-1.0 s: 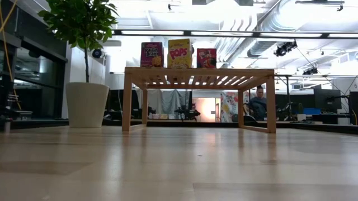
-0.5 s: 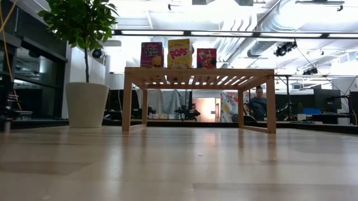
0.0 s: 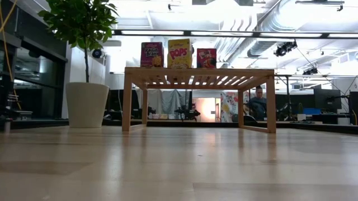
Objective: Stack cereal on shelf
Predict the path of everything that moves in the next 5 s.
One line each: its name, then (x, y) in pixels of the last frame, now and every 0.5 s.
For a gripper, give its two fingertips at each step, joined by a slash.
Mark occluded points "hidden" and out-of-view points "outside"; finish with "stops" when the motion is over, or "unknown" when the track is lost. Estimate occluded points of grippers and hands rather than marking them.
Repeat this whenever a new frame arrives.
red Froot Loops cereal box: hidden hidden hidden (298, 2) (233, 16) (214, 44) (212, 52) (207, 54) (202, 55) stops
robot's right gripper: outside outside outside outside outside (208, 33)/(209, 33) (203, 42)/(203, 42) (200, 41)/(200, 42) (203, 41)/(203, 42) (222, 19)/(223, 26) (236, 9)/(236, 11)

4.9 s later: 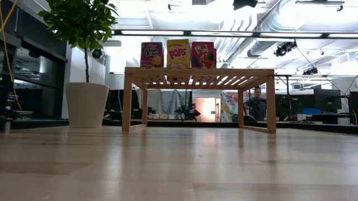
robot's left gripper: outside outside (103, 24)/(103, 24) (103, 27)/(103, 27) (103, 27)/(103, 27) (104, 30)/(104, 30) (104, 31)/(104, 31) (96, 26)/(96, 26) (96, 31)/(96, 31) stops
robot's right gripper: (232, 6)/(232, 11) (248, 11)/(248, 11) outside outside outside (282, 28)/(282, 28) (279, 52)/(279, 52) stops

